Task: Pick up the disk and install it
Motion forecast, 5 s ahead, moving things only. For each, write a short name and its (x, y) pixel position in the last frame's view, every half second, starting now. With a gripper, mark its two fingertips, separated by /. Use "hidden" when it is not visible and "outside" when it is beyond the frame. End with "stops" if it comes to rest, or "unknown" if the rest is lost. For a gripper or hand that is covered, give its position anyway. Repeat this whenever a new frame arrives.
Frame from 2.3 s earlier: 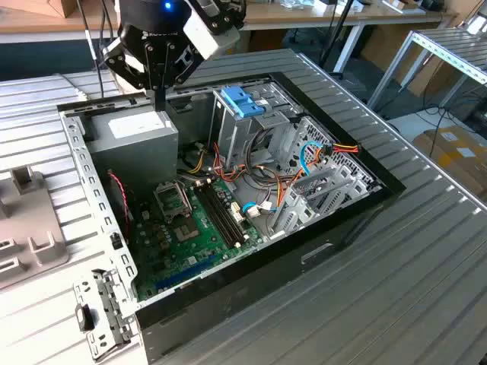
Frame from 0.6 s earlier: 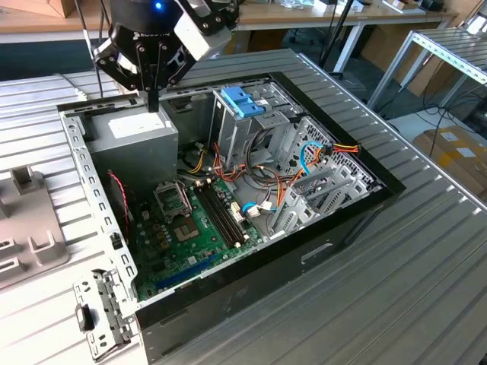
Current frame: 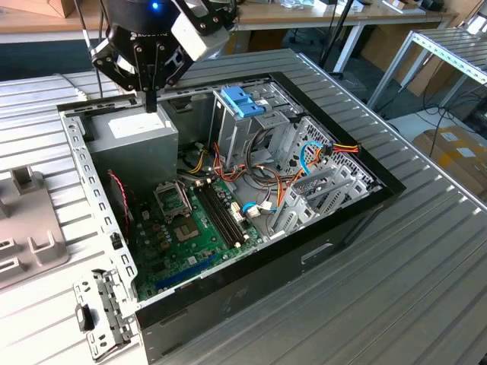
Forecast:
gripper: (155, 113)/(155, 113) (154, 113)/(153, 113) (152, 113)/(152, 113) (151, 114)/(150, 114) (148, 114)/(148, 114) (146, 115)/(145, 115) (143, 116)/(142, 116) (140, 116)/(139, 116) (137, 117)/(137, 117) (135, 117)/(135, 117) (132, 118)/(132, 118)

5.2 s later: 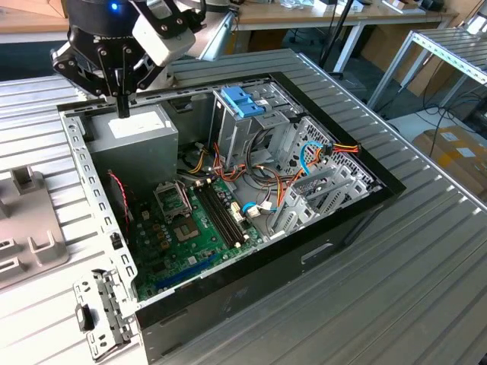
gripper: (131, 118)/(130, 118) (126, 119)/(126, 119) (122, 120)/(122, 120) (119, 121)/(119, 121) (115, 122)/(114, 122) (111, 123)/(110, 123) (107, 124)/(106, 124) (103, 125)/(102, 125) (99, 126)/(98, 126) (94, 127)/(94, 127) (91, 127)/(91, 128)

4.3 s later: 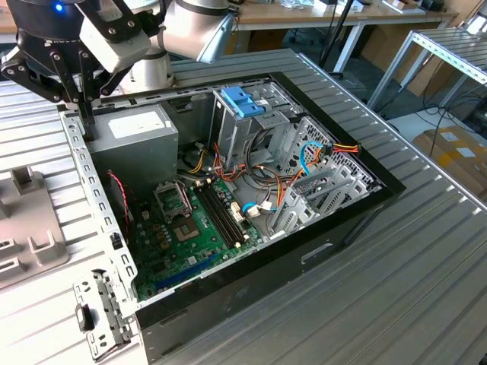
gripper: (96, 126)/(95, 126) (93, 127)/(92, 127) (89, 128)/(89, 128) (83, 129)/(82, 129) (79, 130)/(78, 130) (77, 131)/(76, 131) (73, 132)/(72, 132) (68, 133)/(68, 133) (65, 133)/(64, 134) (62, 134)/(62, 134) (59, 135)/(59, 135)

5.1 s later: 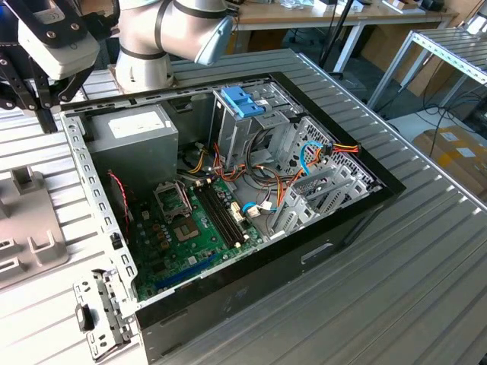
gripper: (59, 135)/(58, 135) (55, 136)/(55, 136) (51, 137)/(51, 137) (46, 138)/(46, 138) (41, 139)/(41, 139) (36, 140)/(36, 140) (31, 141)/(30, 141) (28, 142)/(27, 142) (23, 143)/(23, 143) (20, 144)/(19, 144) (15, 145)/(14, 145)

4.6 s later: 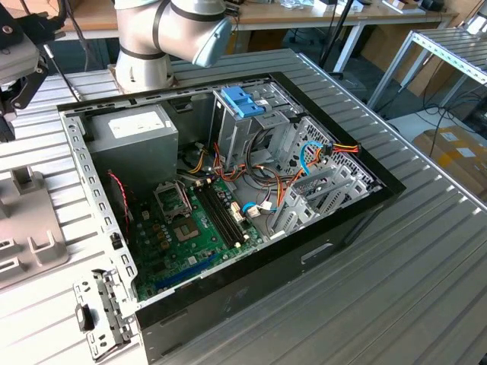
gripper: (19, 144)/(19, 144) (14, 145)/(13, 145) (10, 146)/(9, 146) (3, 148)/(3, 148) outside outside outside outside outside outside outside

